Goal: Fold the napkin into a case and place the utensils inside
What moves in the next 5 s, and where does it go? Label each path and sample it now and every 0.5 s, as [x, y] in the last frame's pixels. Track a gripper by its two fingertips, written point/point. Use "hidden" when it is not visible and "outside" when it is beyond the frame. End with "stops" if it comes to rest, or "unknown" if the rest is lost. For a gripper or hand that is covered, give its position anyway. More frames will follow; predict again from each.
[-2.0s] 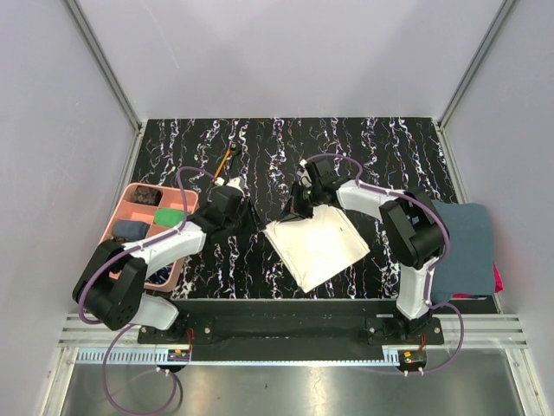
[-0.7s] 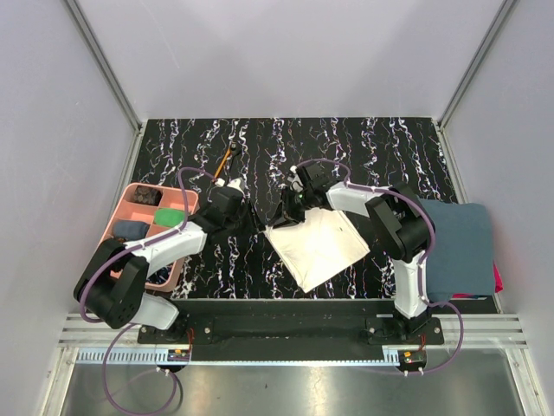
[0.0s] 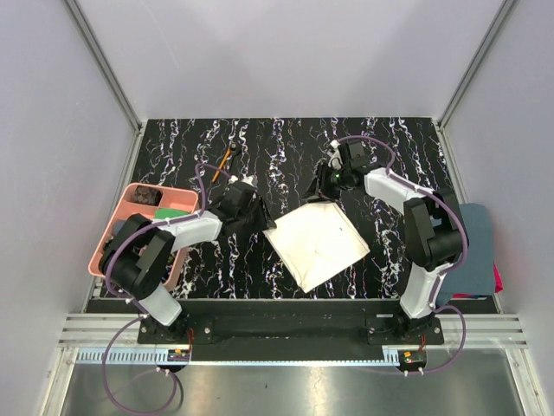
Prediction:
robot's left gripper: [268, 227]/[275, 225] [278, 224]/[285, 223] [302, 236]/[308, 235] [268, 218]/[279, 216] [265, 219]/[272, 217] [266, 222]/[271, 221] [269, 223]/[269, 223] [266, 224]/[266, 224] [265, 228]/[265, 228] [264, 229]/[264, 229] [260, 228]/[260, 228]
robot's right gripper: [303, 199]/[308, 201] [315, 198]/[319, 200] [323, 200]/[326, 202] [322, 200]/[325, 202] [321, 200]/[324, 201] [321, 200]/[324, 201] [321, 199]/[323, 200] [320, 200]/[323, 201] stops

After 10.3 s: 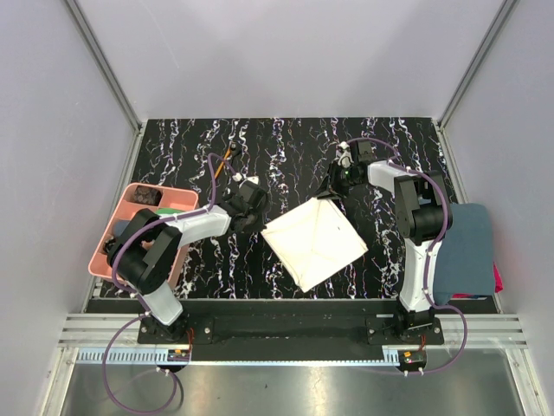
robot's left gripper: [261, 227]/[261, 227] [280, 218]/[281, 218] [295, 234]/[295, 234] [288, 245]/[288, 245] [288, 244]/[288, 244] [287, 241]/[287, 241] [289, 248]/[289, 248] [289, 248]/[289, 248] [288, 248]/[288, 248] [264, 226]/[275, 224] [252, 229]/[264, 225]
robot's right gripper: [315, 196]/[318, 197] [315, 197]/[318, 199] [303, 217]/[311, 219] [287, 263]/[289, 264] [295, 281]/[297, 282] [298, 258]/[302, 259] [302, 274]/[303, 274] [300, 279]/[300, 279] [305, 284]/[305, 284] [307, 263]/[317, 262] [306, 256]/[319, 255]

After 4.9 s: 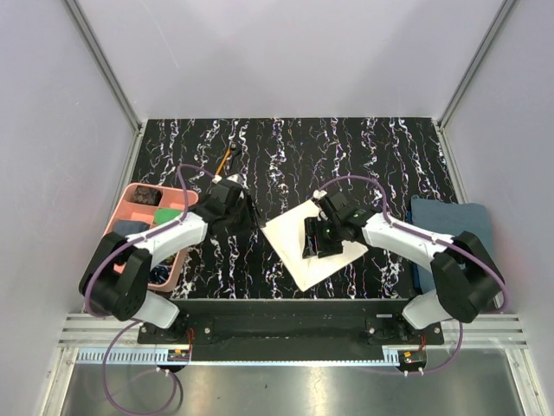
white cloth napkin: [314, 242] [314, 242] [314, 242] [314, 242] [314, 242] [314, 242] [314, 241] [313, 241] [312, 240] [312, 240] [292, 243]
robot's left gripper: [252, 228]/[264, 224] [253, 228]/[265, 224] [244, 229]/[256, 223] [239, 231]/[251, 225] [238, 232]/[250, 226] [236, 237]/[250, 230] [248, 242]/[263, 232] [257, 239]/[269, 228] [259, 239]/[271, 227] [265, 234]/[269, 229] [251, 219]/[251, 219]
robot's right gripper: [304, 256]/[318, 255] [321, 259]/[330, 260] [294, 269]/[311, 262] [293, 284]/[304, 277] [295, 287]/[304, 280] [303, 281]/[304, 281] [299, 278]/[299, 278] [296, 277]/[296, 277] [293, 273]/[293, 273] [293, 272]/[293, 272] [271, 272]/[271, 272]

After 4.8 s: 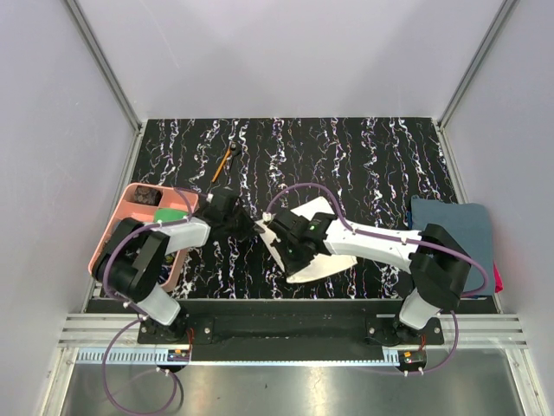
white cloth napkin: [308, 241] [273, 247] [250, 252] [254, 250] [260, 243] stops
robot's left gripper: [262, 230]/[262, 230] [222, 198]/[222, 198] [262, 213]/[262, 213] [289, 213]/[294, 212] [279, 195]/[300, 191] [297, 246]/[318, 249] [297, 255]/[314, 257] [289, 245]/[303, 244] [293, 249]/[307, 247] [298, 256]/[311, 257] [294, 260]/[306, 261]
robot's right gripper: [288, 273]/[288, 273] [219, 265]/[219, 265] [264, 276]/[264, 276] [292, 275]/[295, 276] [309, 245]/[328, 251] [308, 220]/[319, 224] [304, 210]/[304, 210] [301, 212]/[301, 212] stops

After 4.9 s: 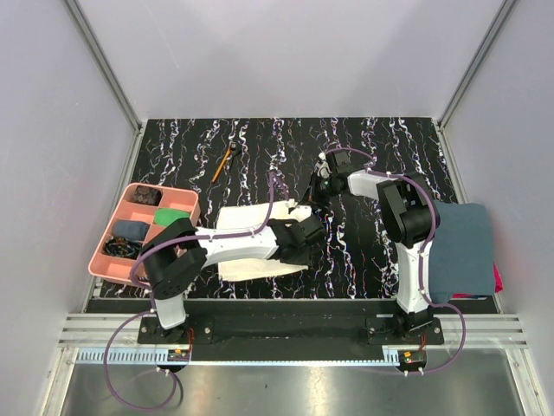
white cloth napkin: [261, 242] [261, 242] [262, 244] [262, 244] [262, 244] [262, 244] [262, 244] [278, 242] [288, 241] stops
robot's left gripper: [295, 259]/[306, 260] [299, 262]/[302, 262] [302, 264]/[302, 264] [297, 262]/[309, 264] [263, 218]/[278, 215] [245, 214]/[259, 210] [242, 210]/[256, 205] [247, 208]/[260, 203] [209, 216]/[228, 204] [177, 227]/[199, 208] [175, 226]/[197, 207]
robot's right gripper: [298, 208]/[298, 208] [298, 208]/[298, 208] [297, 207]/[297, 207] [297, 207]/[297, 207] [303, 207]/[315, 212] [292, 234]/[304, 237] [301, 239]/[303, 239] [328, 237]/[330, 237] [298, 222]/[317, 220] [242, 257]/[259, 254] [242, 263]/[257, 260]

